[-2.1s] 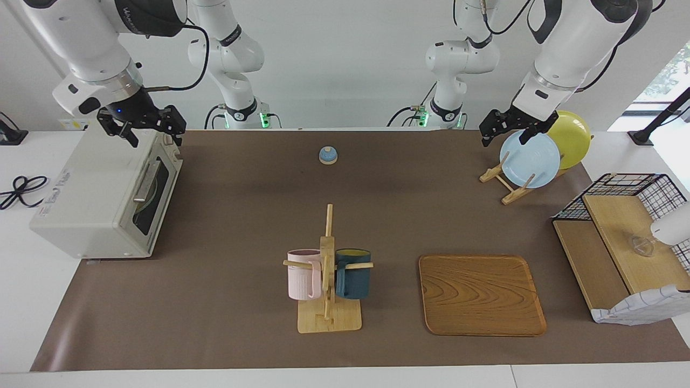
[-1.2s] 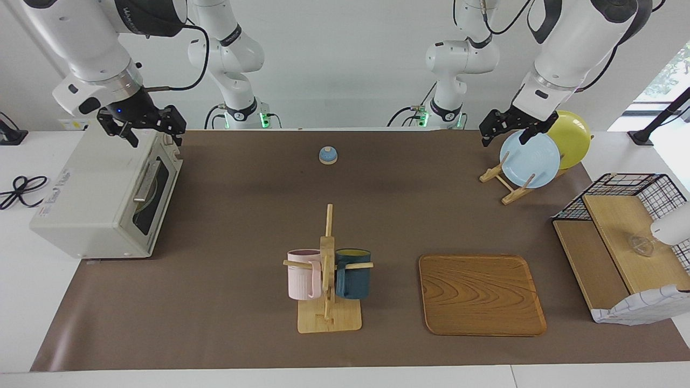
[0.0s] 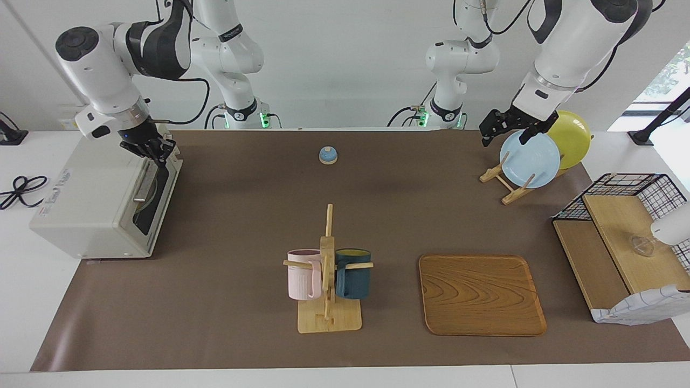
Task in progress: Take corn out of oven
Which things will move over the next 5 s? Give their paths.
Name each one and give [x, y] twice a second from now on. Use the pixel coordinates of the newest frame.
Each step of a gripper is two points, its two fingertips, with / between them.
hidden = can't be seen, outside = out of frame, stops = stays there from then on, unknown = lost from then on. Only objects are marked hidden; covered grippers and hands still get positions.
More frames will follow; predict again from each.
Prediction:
oven door with glass window: [153, 199] [153, 199] [153, 199] [158, 198] [177, 203] [187, 210] stops
green plate: hidden hidden hidden [129, 192] [143, 192] [150, 194] stops
yellow corn cob: hidden hidden hidden [134, 192] [145, 190] [154, 190] [156, 191] stops
robot's right gripper: [161, 165]/[161, 165] [150, 169]/[150, 169] [149, 172]/[150, 172] [163, 174]/[163, 174] [202, 195]/[202, 195] [220, 215]/[220, 215] [234, 217]/[234, 217] [214, 196]/[219, 196] [184, 190]/[190, 191] [181, 195]/[187, 195] [181, 195]/[182, 195]

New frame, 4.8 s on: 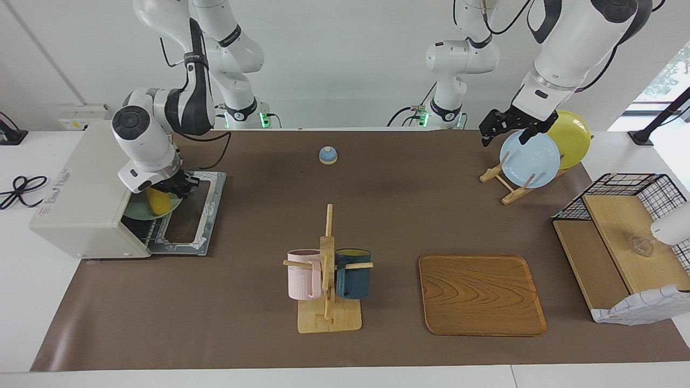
oven door with glass window: [189, 212] [189, 212] [189, 212] [189, 212] [189, 212] [189, 212] [189, 212] [189, 212] [189, 212] [187, 210] [172, 201]
green plate: [152, 195] [175, 199] [236, 199] [296, 197] [318, 197] stops
yellow corn cob: [157, 193] [176, 196] [228, 196] [290, 194] [313, 195] [316, 197] stops
robot's left gripper: [488, 143]/[523, 140] [488, 143]/[523, 140] [488, 143]/[523, 140] [488, 143]/[523, 140] [490, 143]/[524, 140] [492, 145]/[527, 142] [466, 150]/[501, 150] [386, 166]/[419, 169] [325, 187]/[354, 189] [303, 199]/[332, 199] [306, 202]/[334, 202]
robot's right gripper: [180, 196]/[185, 196] [198, 195]/[199, 195] [272, 189]/[273, 189] [340, 195]/[340, 195] [344, 198]/[348, 199] [315, 205]/[324, 206] [257, 206]/[258, 207] [228, 213]/[229, 213] [221, 212]/[221, 212] [218, 210]/[219, 210] [181, 184]/[182, 184]

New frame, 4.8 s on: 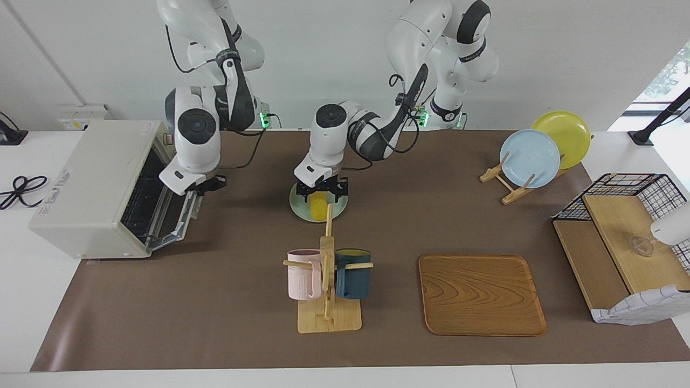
oven door with glass window: [177, 202] [160, 200] [153, 199] stops
yellow corn cob: [317, 197] [320, 199] [324, 202] [373, 221] [431, 248] [468, 278] [471, 299] stops
robot's left gripper: [305, 202]/[333, 202] [309, 203]/[332, 203] [312, 205]/[328, 205] [360, 221]/[377, 220] [440, 251]/[458, 249] [466, 291]/[484, 289] [467, 309]/[485, 308] [467, 296]/[499, 294] [488, 213]/[524, 211] [486, 152]/[521, 149] [484, 146]/[518, 143]
robot's right gripper: [200, 193]/[200, 193] [153, 174]/[154, 174] [160, 152]/[160, 152] [157, 135]/[158, 135] [145, 138]/[170, 137] [136, 140]/[177, 138] stops

